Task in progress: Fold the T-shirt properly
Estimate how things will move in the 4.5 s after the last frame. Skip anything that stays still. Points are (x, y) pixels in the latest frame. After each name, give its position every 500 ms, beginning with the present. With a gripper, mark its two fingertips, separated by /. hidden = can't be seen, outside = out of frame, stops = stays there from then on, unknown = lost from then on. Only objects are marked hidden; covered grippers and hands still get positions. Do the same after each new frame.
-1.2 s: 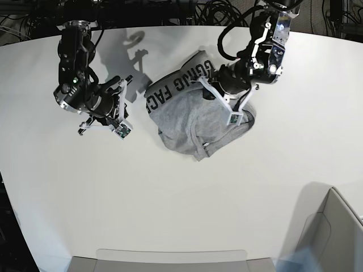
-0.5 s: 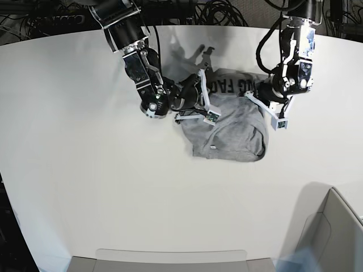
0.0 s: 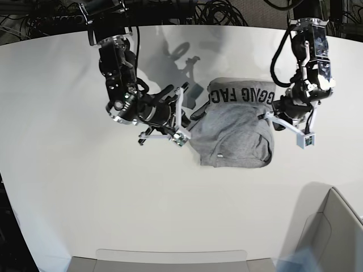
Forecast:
gray T-shirt with black lettering: (235, 124) (234, 125) (268, 134) (289, 138) stops
robot's left gripper: (271, 122)/(271, 122) (220, 114)/(219, 114) (268, 119)/(268, 119) (283, 136)/(282, 136) (311, 138)/(310, 138) (322, 69)/(322, 69) (316, 21)/(316, 21) outside outside outside
robot's right gripper: (191, 121)/(190, 121) (156, 131)/(149, 135) (159, 136)/(151, 141) (151, 144)/(143, 149) (121, 137)/(112, 141) (97, 68)/(90, 71) (93, 18)/(86, 21) outside outside outside

